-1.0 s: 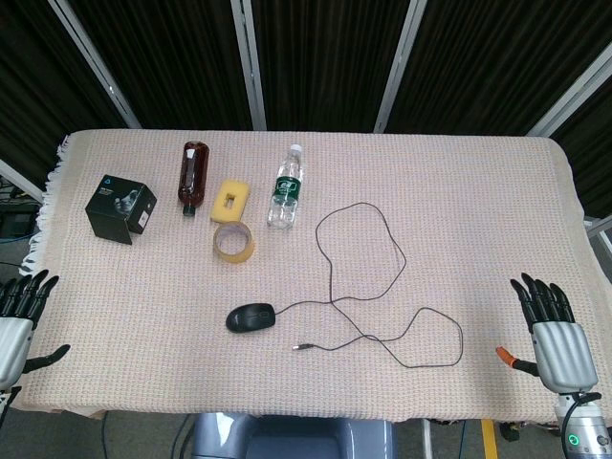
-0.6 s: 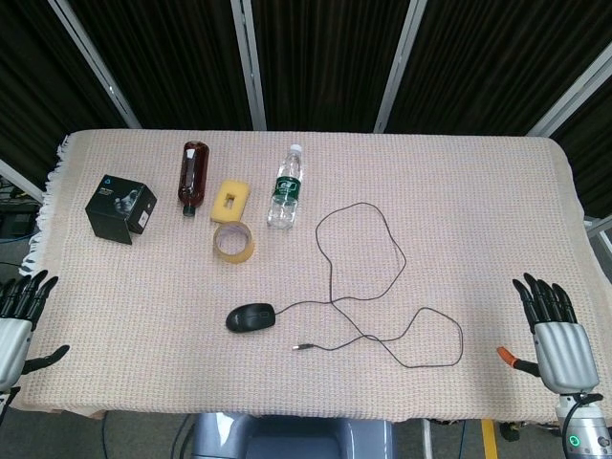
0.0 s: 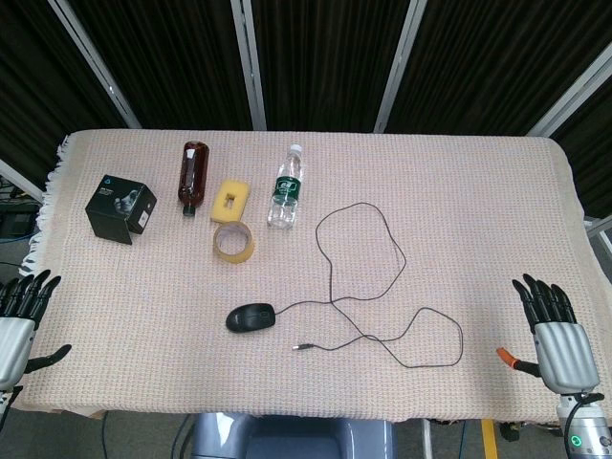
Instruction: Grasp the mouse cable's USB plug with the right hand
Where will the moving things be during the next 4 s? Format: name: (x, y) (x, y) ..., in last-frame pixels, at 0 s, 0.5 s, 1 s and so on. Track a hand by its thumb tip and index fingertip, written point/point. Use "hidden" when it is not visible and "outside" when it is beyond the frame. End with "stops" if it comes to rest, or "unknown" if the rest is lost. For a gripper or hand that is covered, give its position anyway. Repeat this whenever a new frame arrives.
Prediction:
right robot hand: (498, 349)/(514, 281) (475, 332)/(482, 267) (404, 327)/(396, 293) (345, 340)/(338, 317) (319, 350)/(314, 331) (313, 352)/(310, 336) (308, 355)/(308, 341) (306, 354)/(307, 343) (303, 351)/(305, 344)

